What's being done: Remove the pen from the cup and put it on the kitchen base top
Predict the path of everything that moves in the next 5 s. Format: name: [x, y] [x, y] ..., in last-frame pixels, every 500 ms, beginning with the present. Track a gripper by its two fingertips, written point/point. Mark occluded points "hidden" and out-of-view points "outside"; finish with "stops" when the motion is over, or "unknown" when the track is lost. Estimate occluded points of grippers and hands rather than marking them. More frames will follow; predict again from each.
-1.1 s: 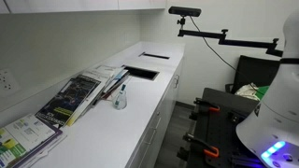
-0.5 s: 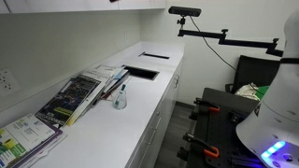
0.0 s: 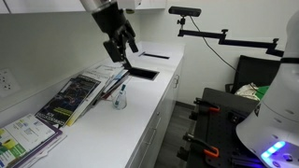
green and white marker pen: [120, 95] [120, 95] [120, 95] [120, 95] [120, 95] [120, 95] [119, 94] [118, 94] [118, 96] [118, 99] [119, 102]
gripper: [134, 53]/[128, 68] [133, 56]/[127, 71] [128, 70]/[130, 83] [119, 82]/[126, 90] [114, 90]/[122, 92] [115, 91]/[121, 93] [117, 92]/[121, 94] [119, 93]/[121, 93] [115, 84]/[117, 85] [122, 82]/[124, 83] [120, 99]/[122, 100]

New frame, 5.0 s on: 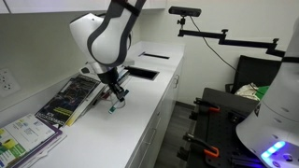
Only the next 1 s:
green and white marker pen: [119, 102] [118, 116] [120, 123]
gripper: [120, 99]/[122, 100] [121, 113]/[123, 115] [121, 117]/[124, 121]

